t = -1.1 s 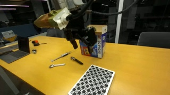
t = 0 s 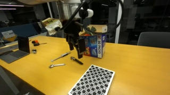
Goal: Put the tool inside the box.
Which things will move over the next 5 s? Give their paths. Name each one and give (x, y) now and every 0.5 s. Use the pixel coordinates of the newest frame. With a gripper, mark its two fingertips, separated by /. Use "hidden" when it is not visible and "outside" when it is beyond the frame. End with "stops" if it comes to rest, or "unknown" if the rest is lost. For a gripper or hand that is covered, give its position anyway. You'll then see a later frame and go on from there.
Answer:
black-handled metal tool: (77, 60) (77, 60) (77, 60) (77, 60) (77, 60) (77, 61) (76, 62) (75, 62) (76, 50) (77, 39) (80, 28)
gripper: (81, 57)/(72, 50) (72, 58)/(70, 51) (74, 57)/(75, 53) (76, 58)/(79, 55) (75, 58)/(78, 56) (72, 62)/(76, 60) (72, 63)/(75, 62) (73, 64)/(74, 63) (74, 61)/(75, 60) (75, 47)/(76, 47) (78, 25)/(78, 25)

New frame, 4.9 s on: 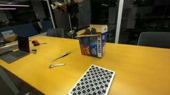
black-handled metal tool: (78, 30) (84, 21) (89, 22) (91, 32) (91, 33) (91, 35) stops
gripper: (77, 32)/(78, 32) (81, 10)/(81, 10) (89, 26)/(88, 25) (92, 35)/(90, 34) (93, 35)/(91, 34) (94, 37)/(91, 36) (95, 37)/(91, 36) (96, 29)/(91, 29) (95, 13)/(88, 16) outside/(80, 1) outside/(81, 1)

